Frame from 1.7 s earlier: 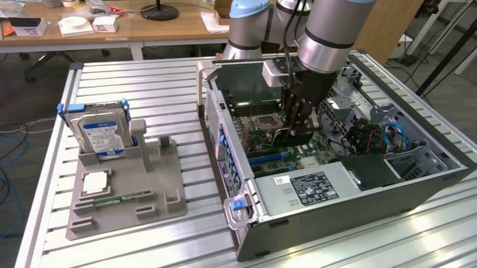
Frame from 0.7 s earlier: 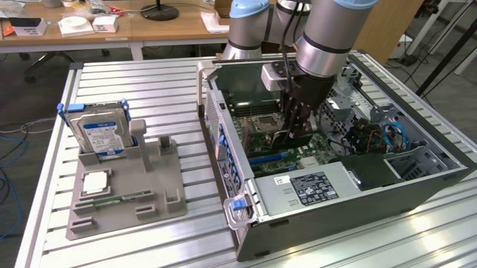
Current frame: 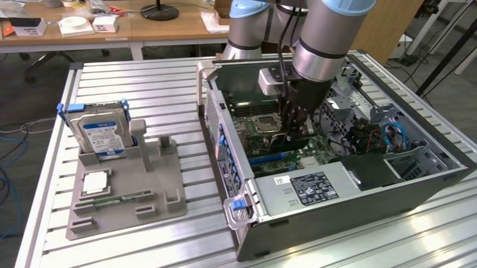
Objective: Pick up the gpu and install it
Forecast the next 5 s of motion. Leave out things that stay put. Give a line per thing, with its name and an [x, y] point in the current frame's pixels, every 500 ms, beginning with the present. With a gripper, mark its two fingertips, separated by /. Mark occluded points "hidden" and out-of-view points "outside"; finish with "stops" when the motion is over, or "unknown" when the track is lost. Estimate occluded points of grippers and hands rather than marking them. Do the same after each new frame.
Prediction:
black graphics card: [281, 144] [279, 145] [278, 146] [276, 147] [275, 148] stops
robot gripper: [283, 144]/[282, 140] [281, 146]/[280, 141] [279, 147]/[278, 142] [278, 148]/[276, 143] [277, 149]/[275, 144] stops

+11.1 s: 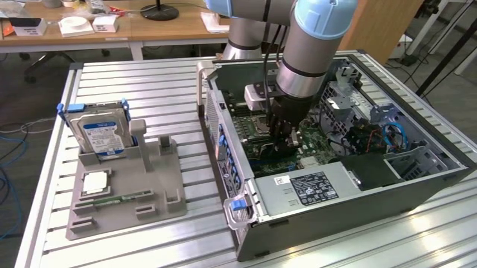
robot gripper: [273, 153]/[271, 149] [273, 153]/[271, 149] [273, 153]/[271, 149] [273, 153]/[271, 149] [273, 153]/[271, 149] [273, 153]/[271, 149] [274, 155]/[271, 147] [275, 156]/[270, 144] [276, 156]/[269, 140] [278, 152]/[269, 134] [279, 148]/[269, 130]

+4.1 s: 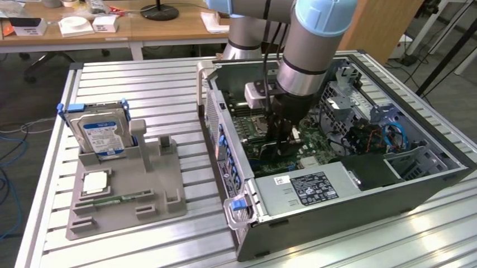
robot gripper: [277, 156]/[268, 139] [278, 151]/[269, 133] [279, 147]/[270, 131] [277, 144]/[271, 134] stops

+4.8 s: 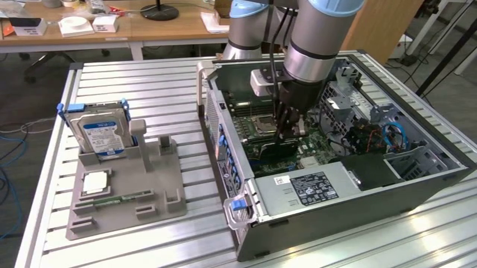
robot gripper: [277, 142]/[277, 140] [277, 144]/[276, 142] [276, 145]/[275, 143] [276, 145]/[275, 143] [275, 141]/[274, 139] [273, 139]/[272, 137] [269, 138]/[268, 136] [265, 137]/[264, 135] [260, 137]/[259, 135] [254, 138]/[253, 135] [248, 138]/[247, 136]

